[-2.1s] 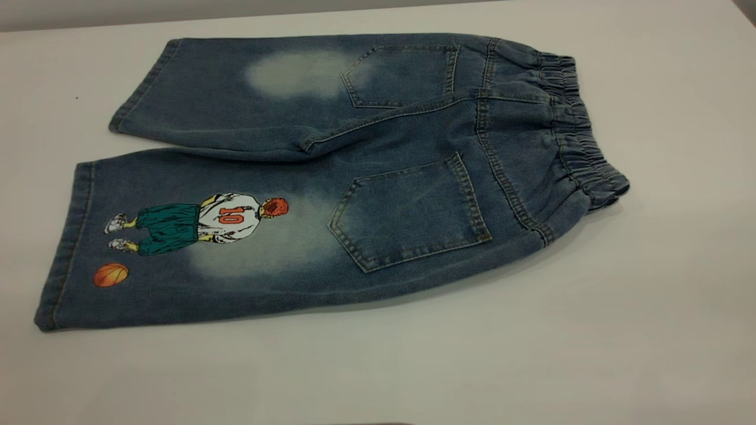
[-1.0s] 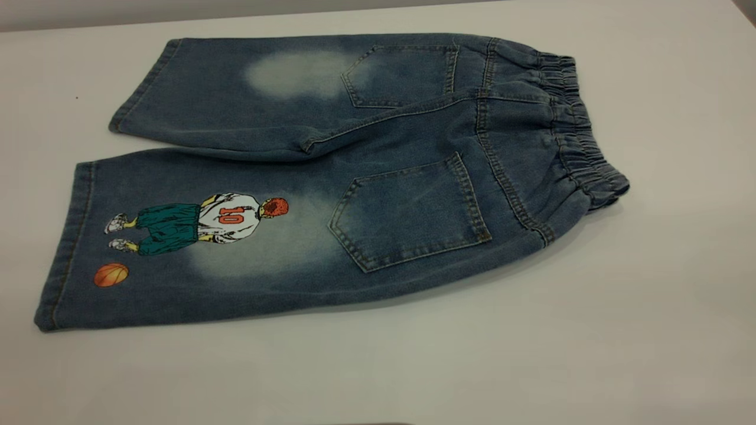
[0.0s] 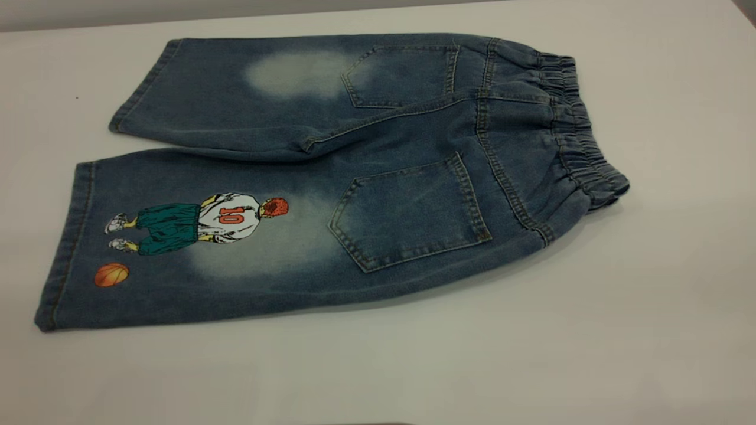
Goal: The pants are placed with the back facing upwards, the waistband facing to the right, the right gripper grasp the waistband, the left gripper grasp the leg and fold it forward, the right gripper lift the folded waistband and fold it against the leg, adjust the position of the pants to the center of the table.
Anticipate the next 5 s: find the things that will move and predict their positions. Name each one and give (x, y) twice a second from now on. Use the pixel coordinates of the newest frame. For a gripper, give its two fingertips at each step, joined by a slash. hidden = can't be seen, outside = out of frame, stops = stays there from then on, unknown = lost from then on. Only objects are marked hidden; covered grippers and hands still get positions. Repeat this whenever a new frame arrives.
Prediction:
robot's left gripper: outside outside outside/(23, 77) outside/(43, 66) outside/(45, 60) outside/(45, 60) outside/(45, 59) outside/(45, 57) outside/(48, 62) (29, 178)/(80, 160) outside/(57, 298)
robot's right gripper: outside outside outside (652, 115)/(700, 155) (605, 163)/(642, 205) (597, 159)/(632, 199) (597, 152)/(627, 187) (589, 168)/(615, 197) (595, 179)/(596, 181) stops

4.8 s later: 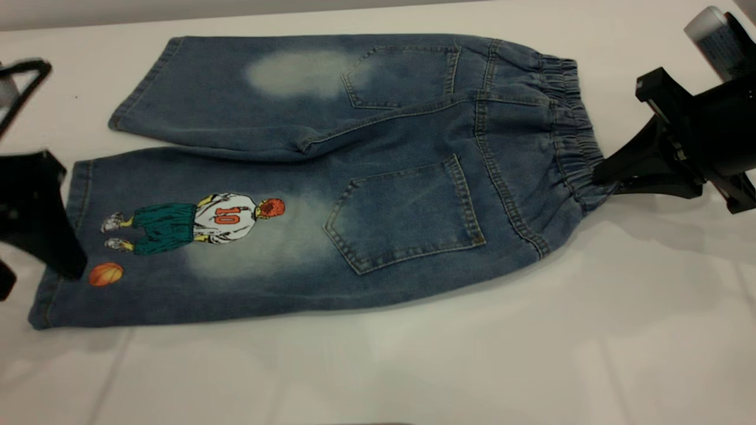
blue denim pants: (330, 172) (330, 172) (330, 172) (330, 172) (330, 172) (330, 172) (329, 173) (328, 175) (333, 163) (334, 125) (334, 87)
robot's left gripper: (10, 294)/(67, 280) outside/(58, 325) (18, 331)/(69, 324) (18, 329)/(68, 322) (16, 329)/(66, 323) (11, 328)/(61, 324) (14, 338)/(64, 334) (32, 344)/(36, 344) (50, 219)/(53, 218) (101, 105)/(104, 104) outside
robot's right gripper: (594, 183)/(596, 185) (594, 183)/(596, 185) (594, 183)/(596, 185) (594, 184)/(595, 186) (594, 184)/(595, 186) (594, 184)/(595, 186) (593, 184)/(595, 186) (585, 178)/(587, 180) (577, 167)/(579, 170) (564, 88)/(565, 91) outside

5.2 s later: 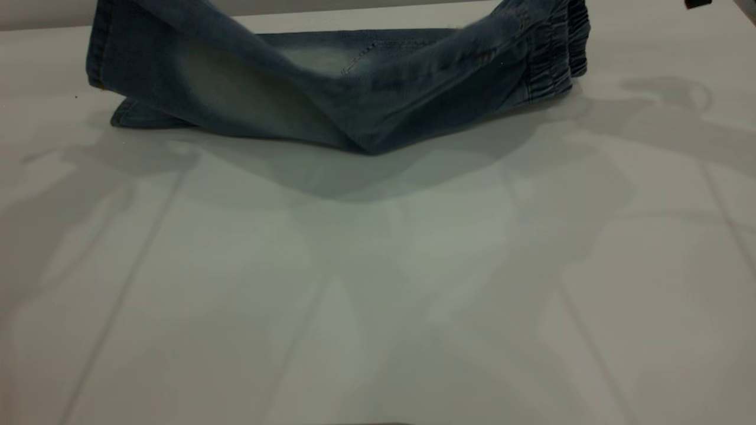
blue denim pants: (334, 74) (338, 62) (349, 64) (352, 65) (357, 64) stops
robot's left gripper: outside (106, 16)/(109, 16) (137, 45)/(140, 45) (137, 47)/(140, 47) (128, 26)/(159, 36) (142, 66)/(177, 71) (145, 62)/(181, 66) (151, 10)/(188, 16) (203, 11)/(239, 20) (222, 13)/(257, 23) (236, 14)/(271, 24)
robot's right gripper: outside outside outside outside outside outside outside (548, 6)/(583, 20) (546, 22)/(581, 34) (545, 17)/(582, 28) (533, 46)/(562, 59)

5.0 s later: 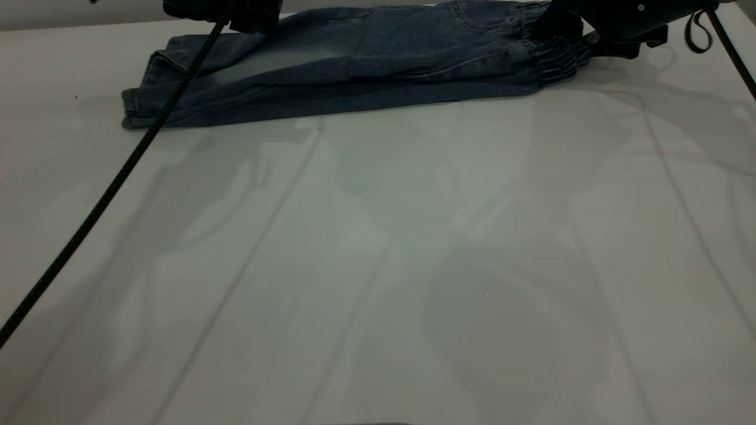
blue denim pants: (363, 63) (355, 67) (364, 72) (387, 79) (374, 83) (347, 88) (339, 88) (348, 86) (339, 89) (319, 95) (309, 98)
robot's left gripper: (236, 14)/(271, 24) (238, 26)/(273, 35) (257, 78)/(290, 85) (345, 96)/(376, 106) (283, 27)/(314, 35) (215, 85)/(244, 92) (235, 112)/(263, 120) (295, 105)/(323, 115) outside outside outside
robot's right gripper: (534, 45)/(565, 58) (527, 54)/(530, 55) outside outside outside outside outside outside outside outside outside/(267, 16)

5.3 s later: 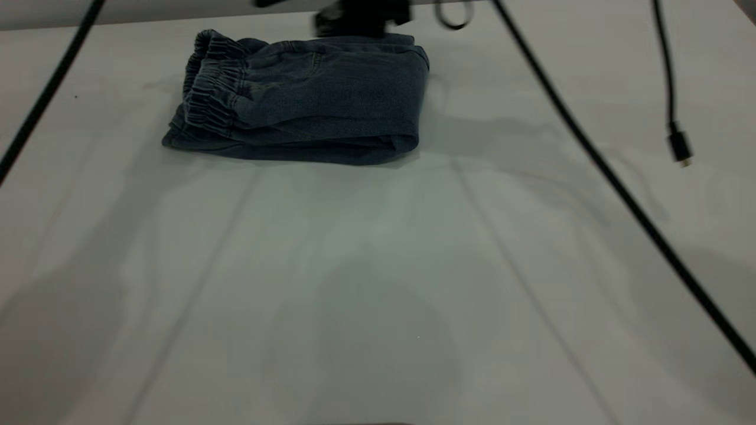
blue denim pants: (304, 99) (304, 100) (304, 100) (326, 107) (337, 103) stops
robot's left gripper: outside (248, 10)/(267, 24) (287, 115)/(301, 134) (317, 122)/(343, 138) (325, 2)/(357, 17) outside outside stops
robot's right gripper: outside/(302, 23) outside outside outside outside outside stops

